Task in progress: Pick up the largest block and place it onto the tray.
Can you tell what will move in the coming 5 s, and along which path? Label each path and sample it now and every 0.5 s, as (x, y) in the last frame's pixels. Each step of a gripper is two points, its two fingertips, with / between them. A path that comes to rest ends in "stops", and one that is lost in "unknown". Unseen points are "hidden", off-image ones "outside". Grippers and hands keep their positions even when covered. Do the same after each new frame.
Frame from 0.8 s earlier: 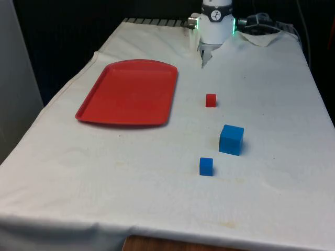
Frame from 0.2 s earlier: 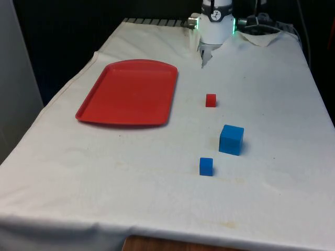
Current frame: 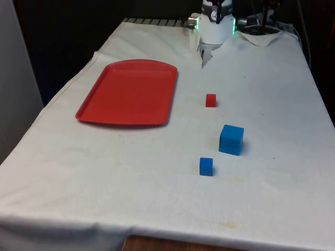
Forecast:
large blue block: (231, 140) (231, 140) (231, 140) (231, 140) (231, 140) (231, 140) (232, 140) (233, 138) (234, 134) (237, 116) (231, 102)
black robot gripper: (218, 24)/(263, 27) (229, 51)/(274, 56) (231, 72)/(276, 78) (228, 87)/(272, 92) (224, 108)/(266, 114) (217, 125)/(257, 131) (217, 139)/(248, 144) (220, 142)/(245, 146) (221, 137)/(246, 142) (223, 120)/(249, 124) (218, 107)/(244, 110)

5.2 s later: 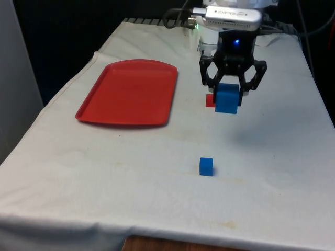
large blue block: (227, 98) (204, 94) (188, 91) (171, 88) (155, 84) (140, 82) (126, 88) (115, 92) stops
black robot gripper: (214, 103)/(239, 106) (192, 98)/(216, 101) (176, 95)/(199, 98) (160, 91)/(182, 94) (144, 88)/(166, 91) (129, 85)/(150, 88) (116, 91)/(136, 94) (104, 94)/(124, 97) (100, 94)/(124, 98) (96, 88)/(124, 92) (92, 80)/(123, 85)

